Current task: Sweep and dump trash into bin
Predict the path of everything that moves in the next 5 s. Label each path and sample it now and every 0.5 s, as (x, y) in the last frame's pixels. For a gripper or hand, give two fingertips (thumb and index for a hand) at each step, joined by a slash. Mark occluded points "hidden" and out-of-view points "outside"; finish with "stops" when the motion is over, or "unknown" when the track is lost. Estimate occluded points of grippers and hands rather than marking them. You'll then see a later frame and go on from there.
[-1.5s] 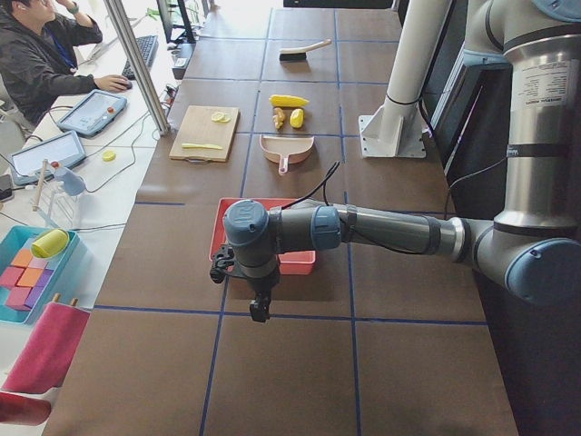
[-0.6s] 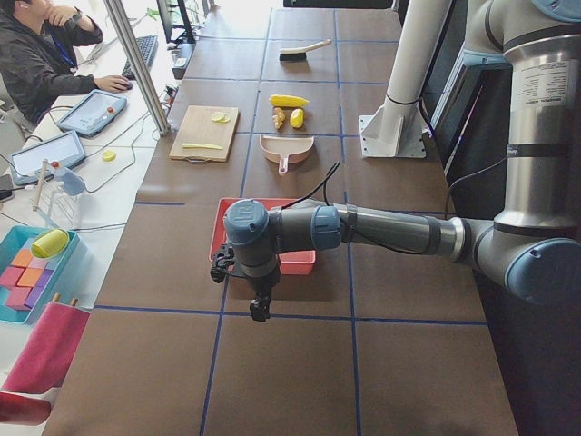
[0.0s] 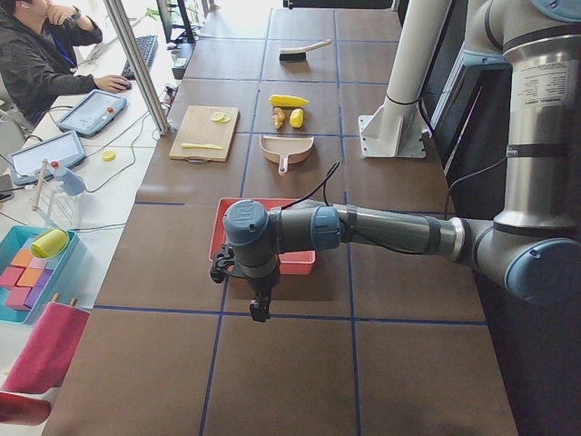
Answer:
robot's left gripper: (267, 316)/(276, 284) (267, 316)/(276, 283) (267, 316)/(276, 284) (267, 316)/(276, 284) (267, 316)/(276, 283) (267, 315)/(276, 283) (267, 315)/(276, 282) (256, 304)/(267, 273) (229, 278)/(247, 250) (218, 234)/(242, 216) (231, 192)/(256, 182)
robot's right gripper: (294, 11)/(292, 4) (295, 34)/(293, 26) (305, 48)/(304, 39) (312, 53)/(310, 44) (317, 55)/(315, 46) (318, 56)/(317, 50) (317, 54)/(317, 52) (315, 54)/(314, 51) (312, 54)/(312, 51) stops

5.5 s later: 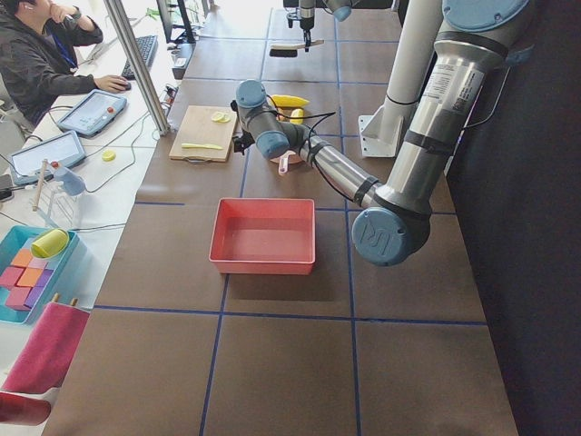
robot's left gripper: (244, 154)/(268, 147) (263, 151)/(285, 147) (272, 155)/(294, 155) (278, 158)/(299, 158) (278, 161)/(299, 161) (276, 164)/(297, 163) (278, 165)/(293, 165) (280, 163)/(288, 163) stops

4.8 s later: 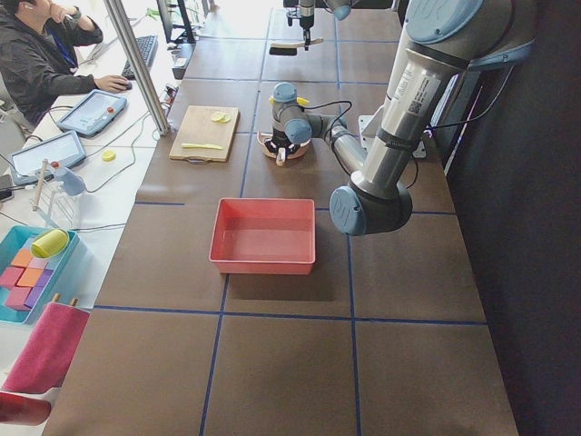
hand brush with black bristles: (291, 48) (289, 51) (288, 59) (290, 75) (292, 85) (294, 92) (298, 97) (300, 102) (301, 107) (301, 111) (301, 116)
yellow corn cob: (289, 101) (289, 101) (289, 101) (289, 101) (289, 102) (289, 103) (289, 107) (288, 110) (288, 113) (287, 117) (285, 122)
hand on the left: (52, 15)/(49, 10) (52, 15)/(49, 10) (52, 15)/(49, 10) (52, 15)/(49, 10) (52, 15)/(49, 10) (52, 15)/(49, 10) (52, 15)/(49, 10) (72, 19)/(73, 15) (97, 25)/(102, 22) (116, 31)/(125, 28) (122, 36)/(131, 34)
robot's right gripper: (309, 52)/(309, 50) (308, 53)/(308, 51) (303, 63)/(303, 60) (307, 79)/(307, 76) (310, 91)/(310, 88) (312, 97)/(312, 93) (315, 101)/(315, 97) (318, 104)/(318, 101) (319, 109)/(320, 106) (318, 114)/(319, 110) (317, 123)/(318, 119)

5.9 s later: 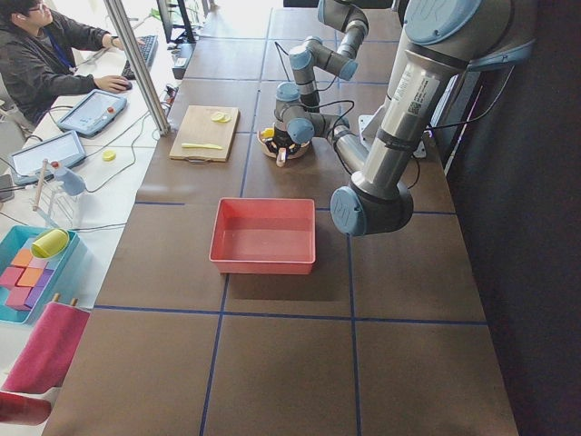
hand brush with black bristles: (300, 124) (298, 121) (295, 118) (294, 111) (296, 99) (298, 87) stops
beige dustpan: (283, 146) (283, 146) (283, 146) (283, 145) (283, 144) (282, 144) (282, 145) (280, 145) (277, 145) (275, 142) (271, 134)
yellow corn cob: (282, 132) (282, 132) (282, 132) (282, 131) (282, 131) (281, 130) (281, 131) (278, 132) (276, 133) (273, 131) (270, 124)
robot's right gripper: (318, 133)/(319, 129) (318, 135)/(319, 132) (313, 129)/(314, 125) (312, 116)/(312, 112) (315, 96)/(315, 92) (317, 90)/(316, 87) stops

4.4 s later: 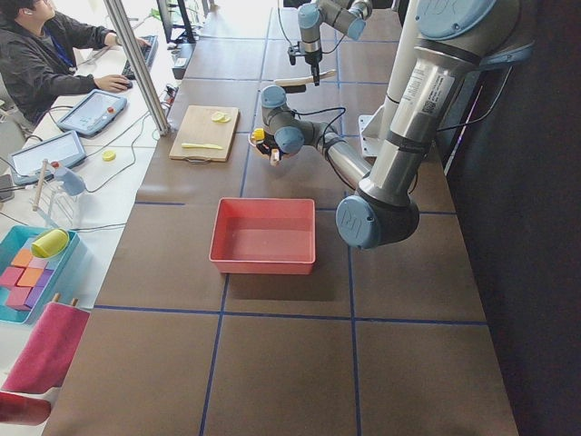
beige dustpan: (276, 144) (272, 136) (269, 129) (264, 130) (259, 142) (257, 176) (256, 202) (257, 215) (257, 224) (255, 226) (253, 228)
yellow corn cob: (274, 134) (271, 126) (268, 119) (264, 120) (258, 131) (255, 167) (253, 193) (253, 206) stops
tan ginger root: hidden hidden hidden (253, 134) (246, 149) (242, 185) (240, 211) (242, 221) (243, 226) stops
small yellow potato: hidden hidden hidden hidden (275, 139) (274, 178) (274, 205) (275, 215) (276, 221) hidden hidden
robot's left gripper: (272, 159)/(280, 159) (269, 154)/(277, 153) (269, 149)/(278, 148) (265, 147)/(273, 146) (260, 169)/(269, 167) (256, 213)/(267, 211) (255, 235)/(265, 233) (255, 243)/(265, 242) (257, 250)/(267, 249) (255, 252)/(265, 251) (248, 250)/(259, 251)

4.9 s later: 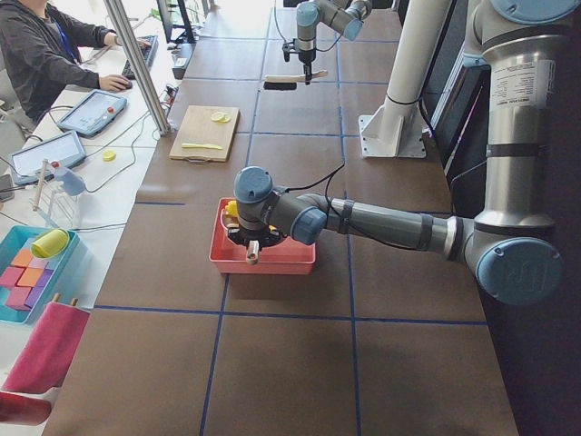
beige dustpan: (253, 228) (254, 231) (254, 234) (255, 221) (257, 190) (259, 160) (272, 148) (283, 147) (289, 147) stops
tan ginger root: (243, 227) hidden hidden hidden hidden (274, 233) stops
robot's left gripper: (250, 248)/(260, 249) (247, 257)/(257, 258) (240, 244)/(251, 246) (235, 232)/(246, 235) (240, 200)/(251, 201) (247, 169)/(257, 170) (269, 161)/(278, 161) (283, 159)/(291, 160) stops

